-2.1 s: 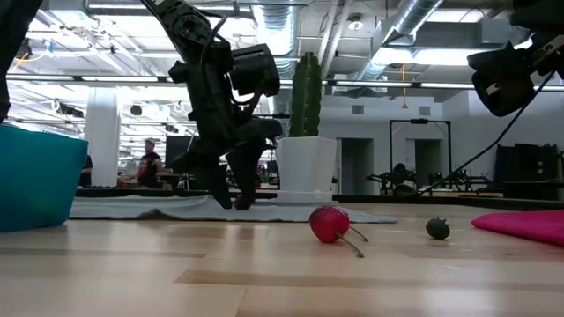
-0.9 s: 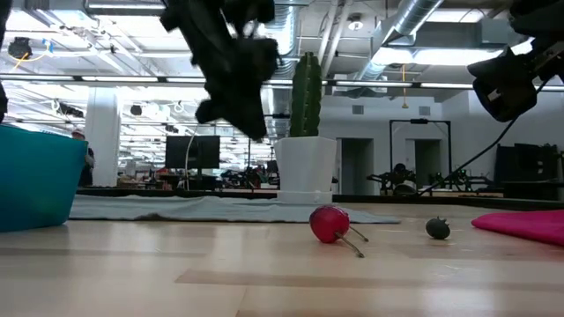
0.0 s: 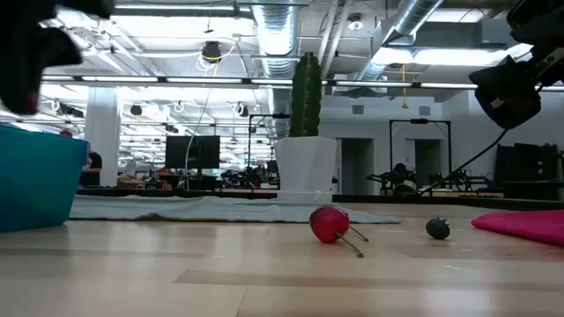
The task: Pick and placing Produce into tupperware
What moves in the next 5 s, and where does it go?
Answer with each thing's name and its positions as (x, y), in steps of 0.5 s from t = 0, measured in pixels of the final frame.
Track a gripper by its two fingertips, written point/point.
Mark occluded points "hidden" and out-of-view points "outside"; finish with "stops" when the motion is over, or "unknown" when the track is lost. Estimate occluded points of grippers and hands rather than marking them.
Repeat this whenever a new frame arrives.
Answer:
small red berry: (29, 103) (6, 116) hidden hidden hidden hidden hidden hidden hidden hidden hidden
dark blueberry: (438, 228) (438, 228) (438, 228) (438, 228) (438, 228) (438, 228) (438, 228) (432, 222) (409, 200) hidden hidden
robot's left gripper: (32, 115)/(24, 112) outside (67, 86)/(42, 74) outside outside outside (140, 21)/outside (140, 20)/outside (144, 24)/outside (147, 25)/outside (146, 5)/outside
robot's right gripper: (515, 36)/(471, 81) (515, 36)/(471, 81) outside/(463, 16) (418, 14)/(398, 56) (364, 53)/(355, 84) (408, 121)/(402, 148) (429, 220)/(424, 223) (436, 232)/(431, 232) (397, 191)/(395, 194) outside/(227, 12) outside

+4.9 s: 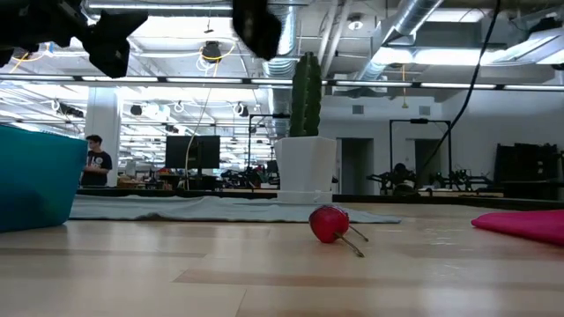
robot's left gripper: (147, 13)/outside outside outside outside outside (139, 19)/outside (168, 72)/(148, 40) (219, 117)/(195, 80) (296, 189)/(278, 179) (317, 203)/(303, 207) (332, 208)/(325, 211)
robot's right gripper: outside (8, 19)/(25, 39) outside outside/(21, 89) outside outside outside outside outside outside outside

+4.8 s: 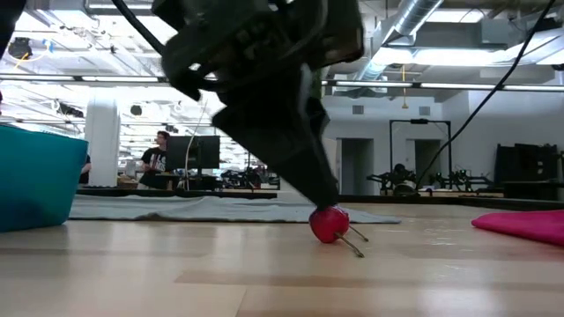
red cherry with stem: (330, 225) (330, 225) (330, 225) (335, 224) (295, 150) (243, 59) (97, 50) hidden hidden hidden hidden
robot's left gripper: (336, 203)/(328, 206) (338, 205)/(333, 205) (335, 210)/(331, 210) (324, 225)/(322, 227) (320, 223)/(319, 223) (234, 77)/(232, 75) (80, 21)/(77, 20) outside outside outside (9, 115)/outside

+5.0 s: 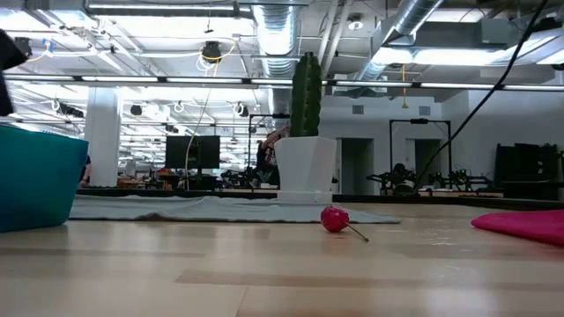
robot's left gripper: (9, 115)/outside (71, 86)/(54, 65) (133, 96)/(126, 76) (153, 112)/(149, 93) (151, 122)/(144, 102) (150, 122)/(142, 101) (142, 120)/(132, 96) (97, 119)/(89, 87) (87, 122)/(80, 90) (93, 123)/(92, 92) (102, 125)/(92, 98)
robot's right gripper: outside outside/(434, 16) (406, 4)/(418, 24) outside/(424, 21) (308, 17)/(330, 34) (247, 21)/(268, 44) (237, 31)/(256, 52) (249, 75)/(260, 79) (237, 157)/(247, 149) (238, 159)/(243, 152) (297, 194)/(302, 192)

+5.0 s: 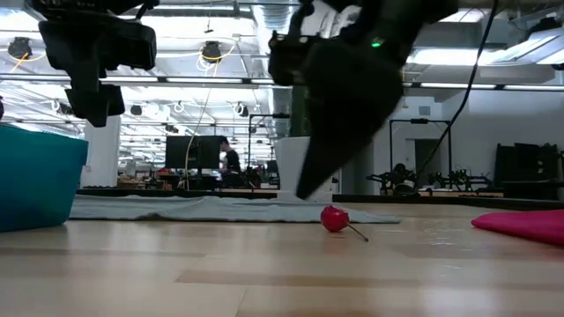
red cherry with stem: (335, 219) (340, 220) (345, 220) (345, 220) (322, 190) (200, 44) (99, 39) hidden hidden hidden hidden
robot's left gripper: (102, 125)/(92, 98) (101, 125)/(90, 97) (102, 125)/(90, 97) (102, 125)/(90, 98) (106, 127)/(94, 101) (103, 125)/(89, 98) (112, 127)/(101, 104) (108, 126)/(97, 102) (110, 126)/(96, 104) (129, 120)/(112, 99) (135, 104)/(117, 82)
robot's right gripper: (297, 194)/(302, 192) (315, 198)/(323, 194) (338, 208)/(343, 205) (351, 227)/(356, 222) (338, 229)/(341, 227) (216, 89)/(222, 100) outside/(116, 8) outside (18, 1)/(68, 51) outside outside

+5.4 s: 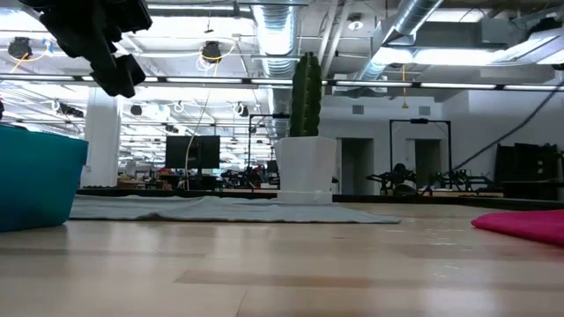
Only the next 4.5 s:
robot's left gripper: (133, 95)/(114, 72) (140, 95)/(122, 73) (126, 121)/(121, 108) (111, 125)/(106, 110) (123, 125)/(118, 114) (124, 123)/(120, 111) (133, 115)/(128, 99) (144, 109)/(138, 93) (143, 110)/(140, 93) (163, 84)/(159, 58)
robot's right gripper: outside outside (456, 3)/(430, 36) (444, 55)/(421, 75) (381, 126)/(389, 132) (373, 103)/(379, 128) (362, 99)/(368, 113) (468, 4)/(435, 36) (495, 65)/(454, 83) (506, 118)/(461, 123)

